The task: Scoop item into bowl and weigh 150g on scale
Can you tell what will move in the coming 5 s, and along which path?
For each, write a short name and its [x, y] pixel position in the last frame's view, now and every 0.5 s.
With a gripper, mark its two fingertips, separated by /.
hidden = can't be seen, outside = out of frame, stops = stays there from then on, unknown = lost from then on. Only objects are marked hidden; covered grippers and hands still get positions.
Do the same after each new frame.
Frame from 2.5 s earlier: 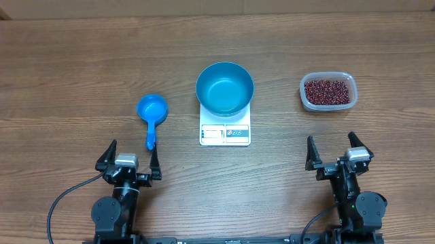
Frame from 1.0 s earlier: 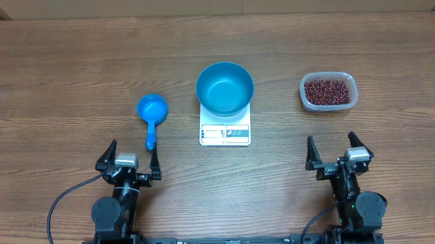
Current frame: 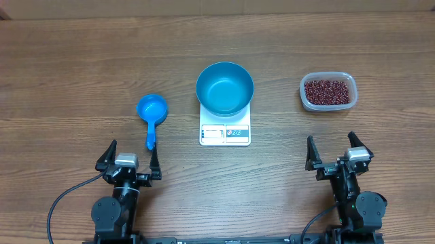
robot's left gripper: [117, 141]/[154, 144] [117, 141]/[154, 144] [117, 141]/[154, 144] [109, 137]/[149, 140] [104, 106]/[144, 107] [103, 100]/[138, 97] [113, 111]/[145, 107] [111, 108]/[143, 106] [116, 108]/[146, 108] [128, 102]/[156, 108] [131, 102]/[152, 107]

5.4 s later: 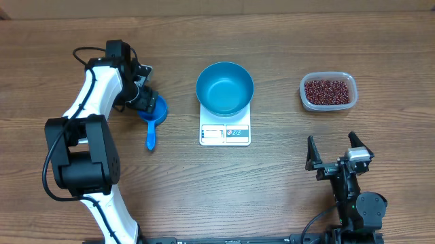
blue measuring scoop: [152, 116] [152, 116] [152, 116] [153, 116] [152, 114] [152, 96] [161, 71] [181, 59] [215, 66] [215, 64] [218, 62]
robot's left gripper: [131, 103]/[154, 108] [132, 104]/[154, 109] [129, 103]/[157, 110] [132, 106]/[156, 112] [144, 109]/[145, 109] [133, 79]/[133, 79] [132, 64]/[132, 64] [170, 69]/[171, 69] [194, 76]/[194, 75] [194, 76]/[194, 75] [198, 77]/[198, 76]
robot's right gripper: [312, 137]/[350, 133] [312, 137]/[350, 133] [312, 137]/[350, 133] [312, 137]/[350, 133] [312, 137]/[350, 133] [312, 137]/[350, 133] [312, 137]/[350, 133] [312, 137]/[350, 133] [317, 134]/[355, 131] [316, 120]/[347, 114] [297, 94]/[306, 97]

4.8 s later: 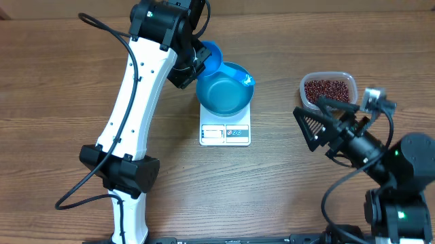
blue measuring scoop: [215, 63] [222, 60] [234, 66] [246, 73] [254, 78] stops
robot's left gripper: [195, 76]/[195, 76] [206, 78]/[206, 78] [218, 83]/[218, 83] [233, 91]/[233, 91] [234, 92]/[234, 92] [232, 91]/[232, 90] [232, 91]/[232, 90] [232, 91]/[232, 90] [232, 90]/[232, 90] [232, 90]/[232, 90] [227, 97]/[238, 83]
robot's right gripper: [298, 108]/[317, 98] [290, 77]/[292, 94] [267, 75]/[269, 88] [268, 77]/[270, 85] [269, 77]/[270, 84] [272, 76]/[273, 79] stops

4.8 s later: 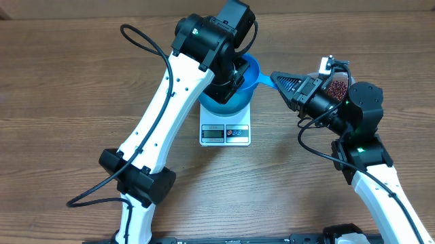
blue measuring scoop: [251, 77] [251, 77] [254, 78] [258, 78] [289, 87] [351, 96] [374, 99] [374, 101] stops
robot's left gripper: [232, 90]/[232, 90] [221, 104]/[245, 73] [223, 94]/[250, 63] [192, 81]/[223, 51] [159, 67]/[197, 44] [161, 64]/[202, 49] [189, 64]/[223, 67] [236, 106]/[236, 106] [254, 123]/[254, 124] [227, 129]/[227, 129] [234, 132]/[234, 132]
robot's right gripper: [274, 76]/[274, 76] [274, 76]/[274, 76] [275, 77]/[275, 77] [279, 77]/[279, 77] [307, 87]/[307, 87] [359, 94]/[359, 94] [376, 97]/[376, 97] [375, 99]/[375, 99] stops

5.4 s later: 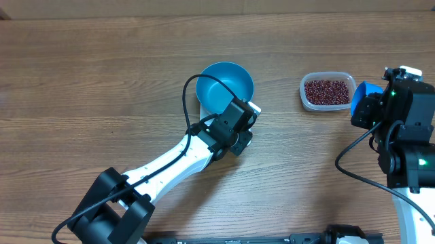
robot's left gripper: [239, 130]/[239, 130] [239, 134]/[239, 134] [235, 134]/[235, 134] [230, 129]/[230, 129] stops

